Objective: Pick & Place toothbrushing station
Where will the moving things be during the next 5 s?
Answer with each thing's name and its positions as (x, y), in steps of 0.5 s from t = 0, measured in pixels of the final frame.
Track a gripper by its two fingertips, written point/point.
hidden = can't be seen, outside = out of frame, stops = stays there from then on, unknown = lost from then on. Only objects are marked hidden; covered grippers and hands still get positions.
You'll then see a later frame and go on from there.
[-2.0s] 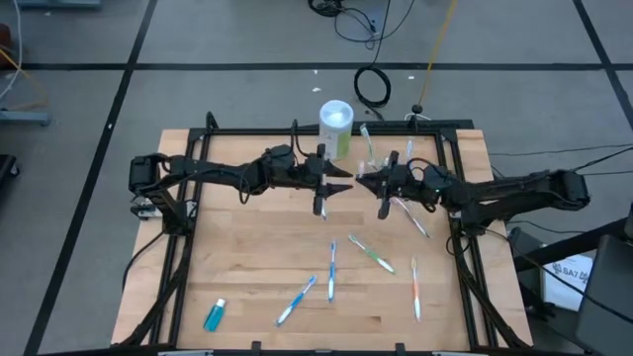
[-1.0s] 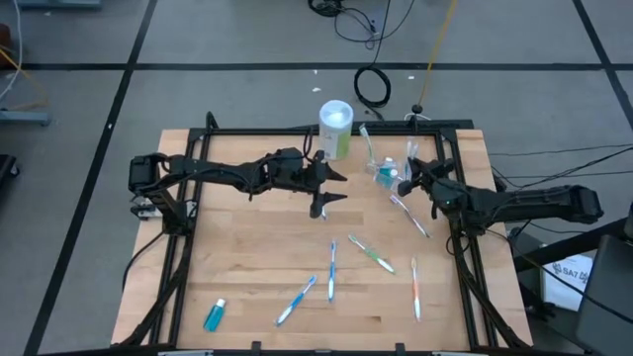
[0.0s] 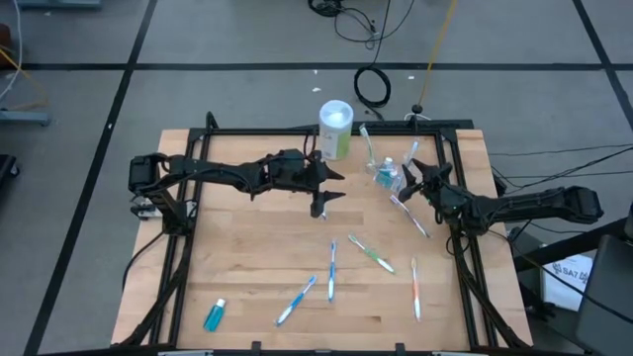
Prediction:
robot's left gripper: (344, 179)/(345, 195) (316, 168)/(325, 178) (309, 171)/(320, 177) (308, 176)/(319, 180) (304, 176)/(315, 181) (307, 175)/(318, 181) (305, 169)/(314, 179) (310, 175)/(317, 182) (318, 178)/(319, 179) (321, 177)/(322, 178) (316, 173)/(323, 180)
robot's right gripper: (403, 165)/(412, 160) (388, 164)/(397, 156) (368, 178)/(374, 168) stops

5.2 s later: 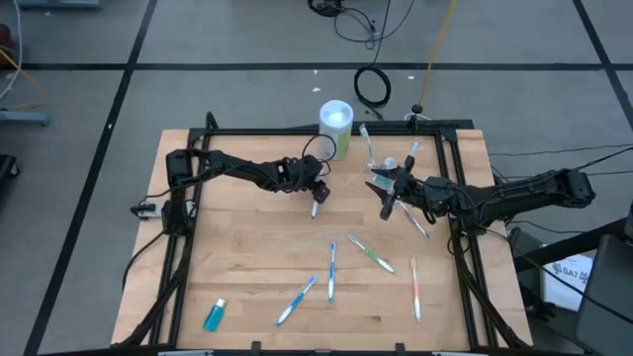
lilac and white toothbrush: (318, 195) (318, 192) (312, 187) (323, 166) (330, 160) (338, 159) (345, 159) (352, 158) (359, 157) (365, 156) (370, 148)
robot's left gripper: (317, 175)/(325, 184) (316, 178)/(320, 182) (321, 177)/(321, 177) (330, 144)/(330, 144) (346, 155)/(346, 155) (355, 157)/(355, 157) (357, 159)/(357, 159) (356, 152)/(356, 152) (356, 154)/(356, 154) (368, 150)/(368, 150) (376, 133)/(376, 133)
robot's right gripper: (366, 181)/(371, 170) (366, 181)/(371, 170) (366, 182)/(371, 171) (366, 184)/(372, 174) (370, 211)/(372, 200) (376, 218)/(378, 208) (373, 199)/(377, 189) (365, 196)/(369, 186) (370, 182)/(377, 173) (372, 175)/(379, 166) (386, 172)/(393, 163)

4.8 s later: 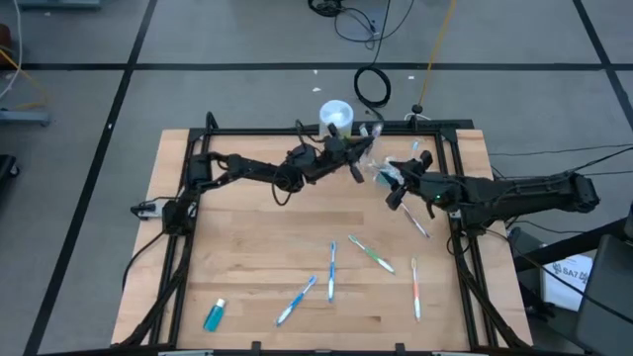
lilac and white toothbrush: (369, 148) (372, 148) (377, 148) (382, 164) (385, 163) (385, 163) (384, 162) (385, 161) stops
robot's left gripper: (374, 138)/(374, 138) (384, 131)/(384, 131) (383, 137)/(383, 137) (391, 153)/(391, 153) (393, 153)/(393, 153) (393, 153)/(393, 153) (393, 151)/(393, 152) (390, 145)/(393, 153) (378, 146)/(382, 156) (345, 147)/(348, 158) (305, 142)/(310, 152)
robot's right gripper: (381, 172)/(389, 163) (386, 171)/(394, 162) (386, 170)/(393, 161) (387, 170)/(395, 161) (385, 163)/(393, 154) (383, 160)/(388, 153) (385, 155)/(386, 154) (387, 152)/(388, 151) (391, 148)/(392, 148) (390, 150)/(391, 149) (374, 146)/(375, 145)

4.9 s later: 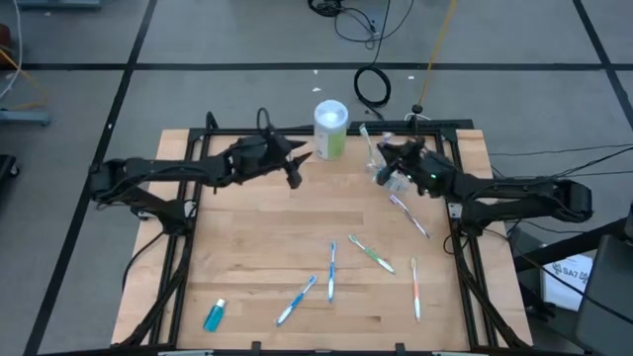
lilac and white toothbrush: (387, 158) (379, 155) (378, 155) (375, 154) (371, 150) stops
robot's right gripper: (378, 144)/(379, 143) (370, 147)/(371, 147) (372, 150)/(373, 149) (370, 144)/(377, 138) (359, 144)/(366, 135) (351, 132)/(358, 123) (353, 133)/(359, 124) (363, 138)/(370, 128) (382, 212)/(385, 202) (412, 216)/(419, 208) (410, 218)/(417, 212)

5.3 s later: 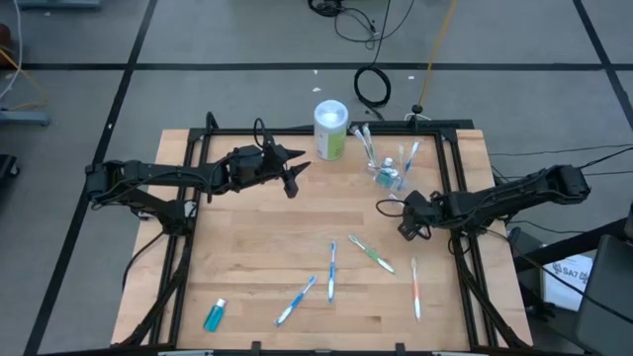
purple and white toothbrush: (410, 216) (380, 212) (399, 166) (412, 157) stops
robot's right gripper: (408, 218)/(411, 216) (379, 215)/(380, 215) (393, 166)/(394, 165) (410, 158)/(411, 158) (408, 160)/(409, 160) (408, 163)/(409, 163) (406, 165)/(407, 165) (403, 163)/(404, 163) (402, 162)/(403, 162) (406, 163)/(408, 162) (401, 159)/(411, 155)

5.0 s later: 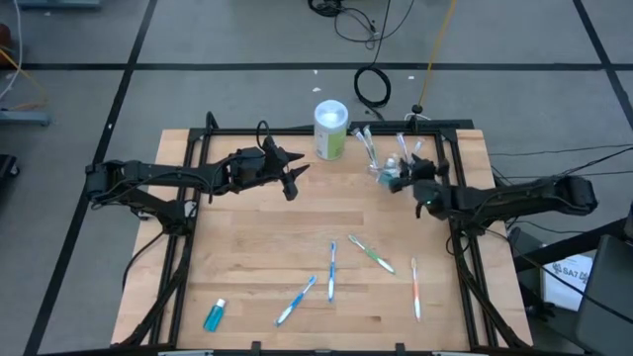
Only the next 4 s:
robot's left gripper: (305, 156)/(310, 165) (305, 154)/(310, 164) (306, 154)/(310, 164) (305, 156)/(310, 166) (305, 156)/(310, 166) (305, 156)/(310, 166) (304, 157)/(309, 167) (308, 181)/(311, 192) (307, 231)/(308, 242)
robot's right gripper: (401, 159)/(411, 155) (399, 136)/(408, 131) (392, 133)/(401, 128) (394, 133)/(400, 130) (398, 130)/(400, 129) (403, 148)/(404, 148) (402, 153)/(405, 150) (395, 147)/(405, 138) (379, 152)/(385, 140)

